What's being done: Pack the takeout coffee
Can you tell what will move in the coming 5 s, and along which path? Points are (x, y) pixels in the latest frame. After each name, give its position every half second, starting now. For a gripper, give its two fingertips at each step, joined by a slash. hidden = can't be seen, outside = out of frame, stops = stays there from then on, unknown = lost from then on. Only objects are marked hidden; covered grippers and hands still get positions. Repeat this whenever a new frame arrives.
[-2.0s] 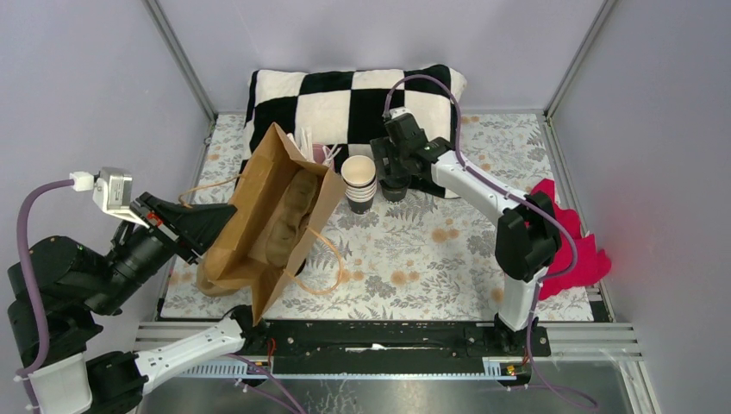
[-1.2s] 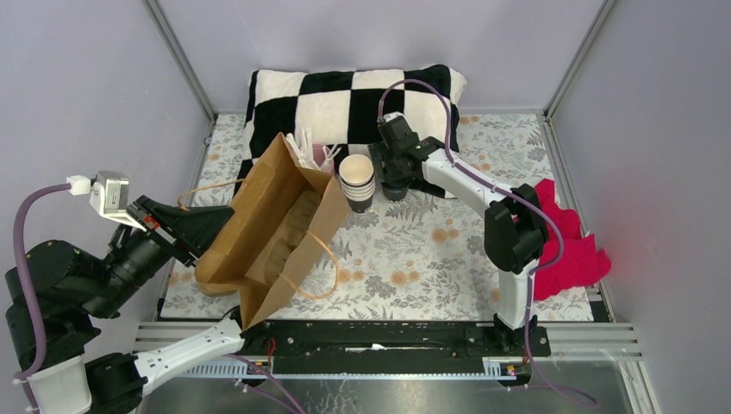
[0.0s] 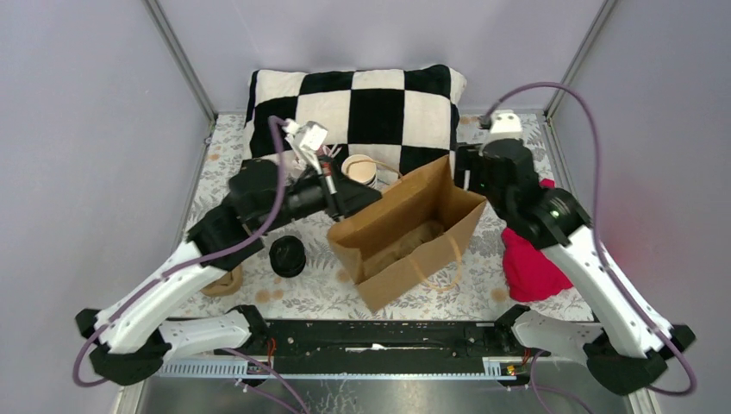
brown paper bag: (407, 234) (357, 221) (346, 229) (354, 252) (355, 257) (356, 259) (356, 257) stops
cardboard cup carrier: (404, 250) (343, 227) (344, 238) (357, 267) (358, 274) (359, 278) (359, 273) (356, 265) (353, 260) (357, 268) (355, 262)
black lidded coffee cup: hidden (468, 245) (472, 252) (472, 245) (461, 235) (451, 224) (444, 210) (442, 203) (444, 203) (447, 208) (446, 209)
robot's left gripper: (380, 192)/(380, 192) (305, 175)/(305, 175) (322, 200)/(322, 200) (332, 212)/(332, 212) (333, 213)/(333, 213) (335, 215)/(335, 215) stops
robot's right gripper: (456, 169)/(490, 167) (443, 194)/(473, 189) (437, 238)/(466, 231) (455, 260)/(483, 255) (449, 239)/(471, 237) (437, 229)/(463, 227) (435, 208)/(459, 206) (440, 198)/(455, 198) (443, 187)/(455, 188) (442, 197)/(454, 197) (438, 205)/(455, 202)

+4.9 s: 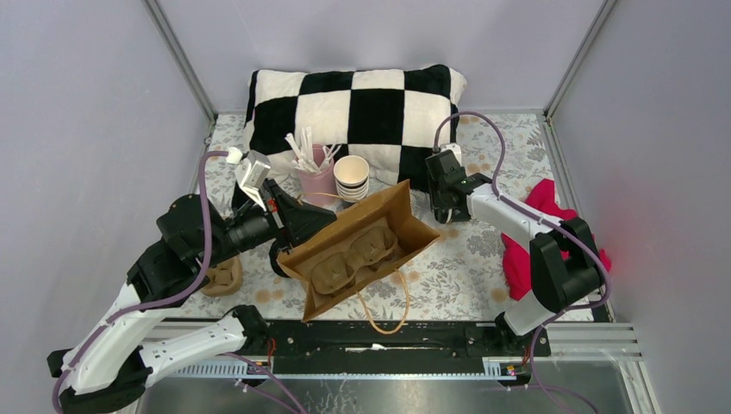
brown paper bag: (359, 252) (361, 256) (356, 253) (355, 254) (357, 255) (361, 258) (373, 258) (384, 254) (376, 253) stops
cardboard cup carrier: (354, 260) (359, 270) (353, 261) (355, 265) (356, 267) (358, 269) (365, 273) (376, 270) (374, 265) stops
black lidded coffee cup: (448, 209) (440, 208) (439, 205) (451, 196) (474, 194) (497, 202) (500, 200) (497, 199) (493, 188) (456, 145) (404, 110)
robot's left gripper: (339, 214)/(339, 214) (340, 215)/(340, 215) (336, 216)/(336, 216) (336, 216)/(336, 216) (339, 216)/(339, 216) (343, 218)/(343, 218) (360, 225)/(360, 225) (377, 212)/(377, 212) (365, 207)/(375, 209) (325, 165)/(355, 173) (373, 163)/(398, 175)
robot's right gripper: (439, 202)/(455, 200) (439, 209)/(465, 204) (444, 204)/(455, 202) (447, 193)/(455, 193) (445, 195)/(457, 197) (477, 186)/(509, 190) (491, 199)/(523, 201) (483, 197)/(511, 200) (482, 195)/(505, 199) (465, 137)/(482, 144) (387, 111)/(389, 109)

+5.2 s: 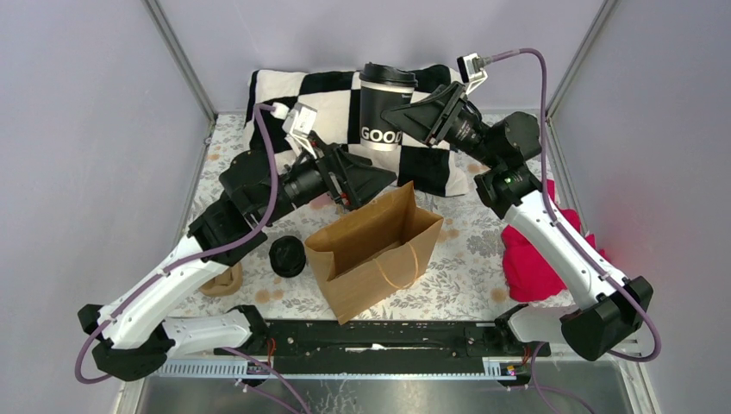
black lidded coffee cup: (385, 108) (386, 109) (387, 111) (385, 118) (377, 145) (372, 180) (369, 196) (373, 194) (369, 200) (374, 207) (376, 210)
robot's left gripper: (373, 161)/(396, 172) (373, 147)/(393, 158) (375, 142)/(395, 150) (382, 143)/(395, 149) (364, 172)/(377, 185) (355, 195)/(367, 217) (348, 203)/(358, 231) (354, 196)/(364, 225) (347, 202)/(356, 232) (352, 206)/(358, 238) (358, 207)/(363, 238)
robot's right gripper: (382, 112)/(380, 111) (384, 113)/(378, 114) (388, 117)/(379, 118) (387, 121)/(377, 122) (390, 177)/(396, 160) (403, 209)/(407, 186) (409, 200)/(414, 178) (395, 182)/(404, 170) (405, 190)/(412, 172) (402, 200)/(406, 175) (397, 211)/(402, 182)

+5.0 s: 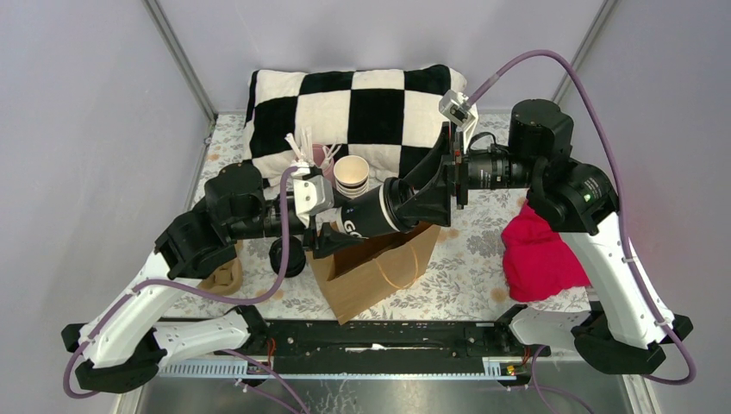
brown paper bag: (372, 253) (372, 253) (372, 253) (372, 253) (372, 253) (372, 253) (372, 253) (372, 253) (372, 253) (374, 252) (392, 214)
cardboard cup carrier: (375, 263) (375, 263) (375, 263) (375, 263) (375, 263) (375, 263) (375, 263) (375, 263) (375, 263) (374, 263) (385, 226)
black lidded coffee cup: (376, 210) (377, 211) (377, 212) (377, 212) (376, 211) (373, 210) (372, 208) (377, 204) (416, 209) (448, 211) (469, 200)
robot's left gripper: (358, 207)/(363, 238) (358, 208)/(364, 239) (358, 209)/(364, 239) (358, 209)/(364, 240) (357, 209)/(363, 240) (352, 202)/(361, 238) (344, 193)/(359, 236) (320, 189)/(342, 228) (332, 178)/(359, 210) (361, 190)/(372, 204) (386, 153)/(386, 153)
robot's right gripper: (397, 211)/(402, 182) (397, 213)/(403, 182) (397, 213)/(404, 183) (397, 215)/(404, 185) (397, 213)/(403, 185) (397, 211)/(403, 185) (395, 208)/(402, 184) (401, 204)/(411, 181) (462, 216)/(480, 189) (465, 220)/(486, 195) (485, 206)/(513, 188)

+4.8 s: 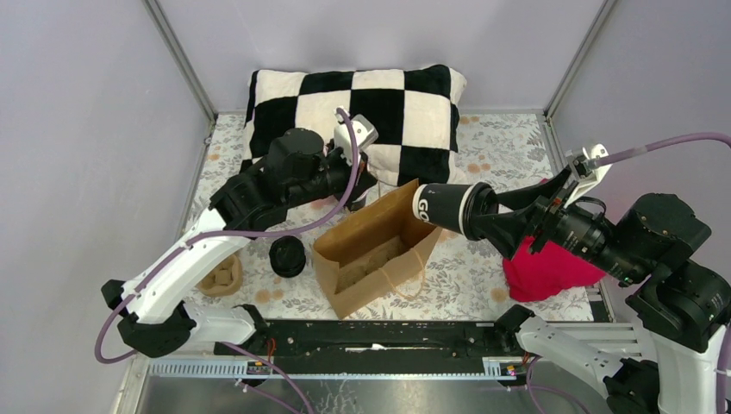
brown paper bag: (376, 249) (408, 179) (420, 188) (425, 192) (421, 196) (417, 216) (414, 229) (409, 219) (397, 210) stops
cardboard cup carrier: (372, 263) (399, 189) (409, 190) (412, 193) (411, 196) (409, 222) hidden hidden (391, 217) stops
black lidded coffee cup: (453, 208) (484, 191) (479, 196) (484, 210) (488, 208) (484, 207) (474, 199) (468, 188) stops
robot's left gripper: (376, 179)/(376, 179) (395, 128)/(395, 128) (411, 145)/(411, 145) (419, 161)/(419, 161) (428, 159)/(428, 159) (428, 155)/(428, 155) (432, 152)/(432, 152) (419, 143)/(419, 142) (373, 146)/(395, 134) (360, 125)/(397, 122) (360, 141)/(377, 140)
robot's right gripper: (470, 215)/(494, 193) (495, 198)/(525, 185) (487, 201)/(517, 190) (493, 215)/(523, 206) (492, 211)/(524, 203) (490, 211)/(521, 202) (477, 202)/(508, 199) (478, 183)/(511, 181) (469, 182)/(500, 178) stops

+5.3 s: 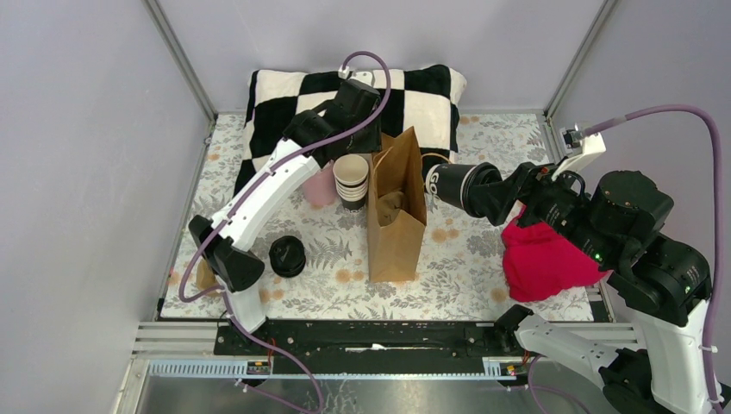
brown paper bag: (396, 209) (395, 208) (396, 199) (414, 201) (429, 204) (442, 204) (443, 204) (440, 203) (442, 212) (442, 213) (462, 212)
cardboard cup carrier: (391, 217) (389, 216) (392, 209) (407, 204) (421, 205) (431, 202) hidden hidden hidden hidden hidden
black lidded coffee cup: (464, 188) (453, 189) (442, 183) (449, 183) (461, 196) (462, 196) (461, 194) (454, 200) (452, 204) (450, 204) (463, 204)
robot's left gripper: (365, 142)/(378, 142) (374, 142)/(374, 142) (386, 134)/(386, 134) (413, 129)/(413, 129) (417, 140)/(417, 140) (423, 144)/(423, 144) (431, 147)/(431, 147) (433, 155)/(433, 155) (430, 163)/(430, 163) (424, 165)/(424, 165) (451, 150)/(451, 150)
robot's right gripper: (469, 187)/(500, 181) (460, 188)/(490, 181) (451, 181)/(479, 176) (456, 177)/(484, 173) (468, 194)/(500, 191) (467, 193)/(502, 188) (454, 190)/(488, 185) (445, 199)/(477, 196) (443, 204)/(474, 199) (436, 201)/(467, 196) (452, 197)/(485, 193)

